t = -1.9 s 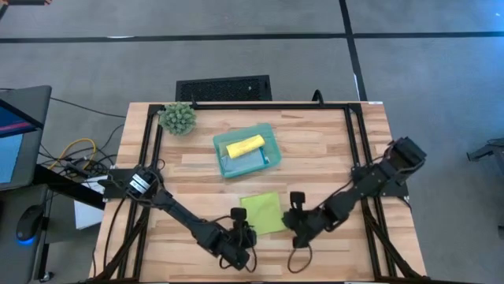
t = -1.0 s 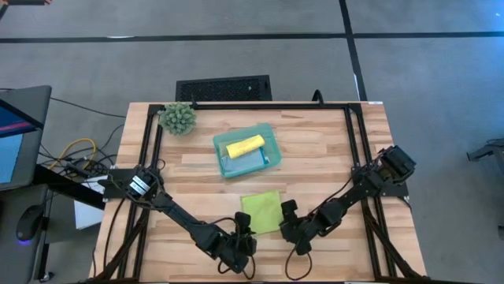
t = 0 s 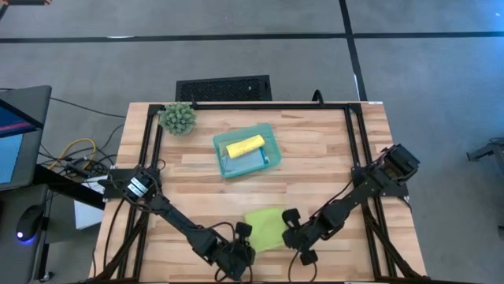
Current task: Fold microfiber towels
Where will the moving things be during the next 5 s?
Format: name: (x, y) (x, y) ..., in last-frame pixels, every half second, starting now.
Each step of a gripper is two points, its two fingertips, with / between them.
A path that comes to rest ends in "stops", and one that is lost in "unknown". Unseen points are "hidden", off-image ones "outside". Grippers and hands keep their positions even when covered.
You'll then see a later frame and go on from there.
green microfiber towel: (266, 230) (266, 232) (266, 234) (268, 235) (270, 236) (271, 239) (271, 237) (271, 234) stops
robot's left gripper: (253, 248)/(253, 249) (257, 265)/(257, 265) (251, 240)/(251, 241) (252, 249)/(252, 251) (264, 235)/(264, 237) (259, 240)/(259, 240) (260, 242)/(260, 242) (261, 244)/(261, 244) (258, 227)/(258, 227) (262, 232)/(262, 232) (263, 232)/(263, 232)
robot's right gripper: (287, 242)/(287, 241) (293, 263)/(293, 262) (285, 236)/(285, 235) (290, 242)/(290, 241) (292, 244)/(291, 244) (294, 251)/(294, 250) (289, 238)/(289, 238) (284, 226)/(284, 226) (288, 228)/(288, 228) (286, 225)/(286, 225) (283, 223)/(283, 223)

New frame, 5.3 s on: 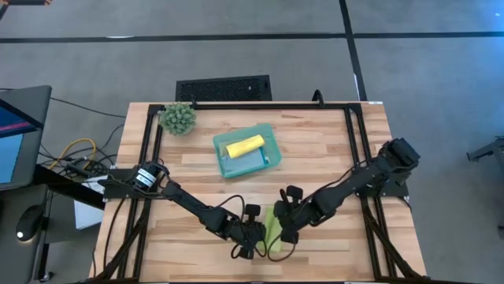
green microfiber towel: (272, 230) (272, 230) (273, 230) (275, 231) (281, 232) (282, 232) (282, 233) (284, 239) (279, 242) (273, 240) (272, 240)
robot's left gripper: (264, 233)/(264, 233) (263, 235)/(263, 235) (258, 236)/(258, 236) (256, 234)/(256, 234) (256, 234)/(256, 234) (253, 228)/(253, 228) (262, 227)/(262, 227) (267, 232)/(267, 232) (269, 235)/(269, 235) (268, 236)/(268, 236) (250, 228)/(250, 228)
robot's right gripper: (280, 216)/(280, 216) (277, 212)/(277, 211) (274, 218)/(275, 209) (285, 231)/(278, 220) (307, 250)/(295, 241) (301, 239)/(294, 234) (299, 236)/(295, 232) (296, 247)/(296, 247) (284, 246)/(283, 246) (273, 242)/(272, 242) (269, 242)/(269, 242)

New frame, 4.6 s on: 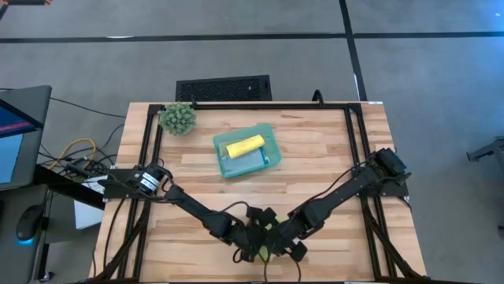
green microfiber towel: (272, 240) (272, 240) (272, 241) (271, 243) (270, 244) (269, 244) (272, 240) (273, 239) (275, 237) (281, 234) (288, 232)
robot's left gripper: (264, 235)/(264, 235) (248, 229)/(248, 229) (262, 233)/(262, 233) (267, 235)/(267, 235) (260, 230)/(260, 230) (240, 225)/(240, 225) (239, 228)/(239, 228) (242, 234)/(242, 234) (249, 237)/(249, 237) stops
robot's right gripper: (272, 242)/(271, 241) (269, 242)/(269, 242) (270, 244)/(269, 244) (270, 243)/(269, 242) (272, 244)/(271, 243) (269, 242)/(268, 241) (268, 236)/(264, 230) (276, 225)/(274, 221) (278, 237)/(277, 233) (291, 234)/(291, 230) (298, 233)/(298, 230)

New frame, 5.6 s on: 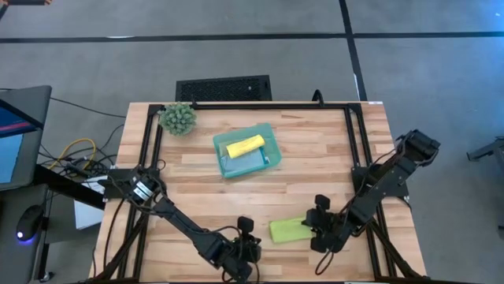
green microfiber towel: (292, 230) (296, 228) (298, 227) (302, 226) (304, 225) (309, 222) (315, 219) (314, 217) (310, 216) (305, 216) (312, 216)
robot's left gripper: (260, 239)/(260, 239) (268, 231)/(268, 231) (276, 224)/(276, 224) (282, 225)/(282, 225) (280, 225)/(280, 225) (280, 225)/(280, 225) (280, 225)/(280, 225) (280, 225)/(280, 225) (280, 225)/(280, 225) (279, 228)/(279, 228) (292, 229)/(292, 229)
robot's right gripper: (302, 224)/(302, 223) (307, 226)/(307, 226) (310, 225)/(310, 224) (312, 223)/(312, 223) (315, 219)/(315, 218) (319, 221)/(319, 221) (326, 214)/(327, 214) (321, 208)/(323, 204) (311, 212)/(312, 207) (289, 205)/(289, 204) (323, 208)/(323, 207)

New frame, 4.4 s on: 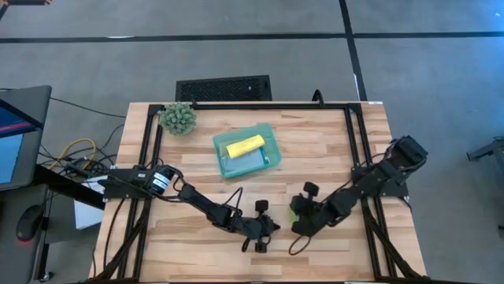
green microfiber towel: (304, 216) (311, 216) (313, 216) (312, 216) (311, 216) (308, 216) (296, 212) (283, 210) (277, 212) (276, 213) (267, 191)
robot's left gripper: (279, 227)/(279, 227) (287, 229)/(287, 229) (298, 211)/(298, 211) (294, 219)/(294, 219) (303, 220)/(303, 220) (293, 219)/(293, 219) (272, 217)/(272, 217) (267, 215)/(267, 215) (251, 218)/(251, 218) (230, 224)/(230, 224) (219, 240)/(219, 240)
robot's right gripper: (291, 206)/(291, 206) (316, 206)/(316, 205) (327, 203)/(327, 203) (327, 206)/(327, 206) (322, 208)/(323, 207) (314, 210)/(314, 209) (296, 203)/(296, 202) (293, 221)/(293, 216) (279, 228)/(274, 216) (280, 218)/(278, 213) (267, 201)/(266, 200)

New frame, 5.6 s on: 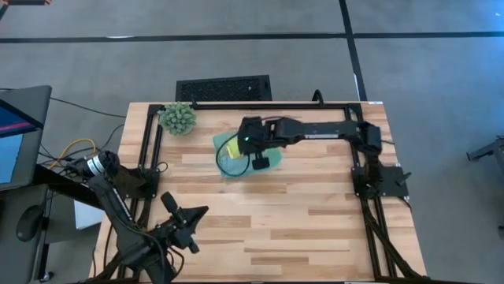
green microfiber towel: (251, 148) (251, 155) (253, 158) (252, 160) (252, 159) (251, 159) (255, 163) stops
robot's right gripper: (248, 144)/(248, 143) (249, 155)/(249, 154) (251, 160)/(251, 159) (251, 172)/(249, 166) (254, 170)/(251, 160) (251, 167)/(251, 166) (254, 171)/(254, 170) (245, 162)/(245, 161) (233, 161)/(233, 160) (232, 157)/(232, 156) (240, 163)/(239, 163)

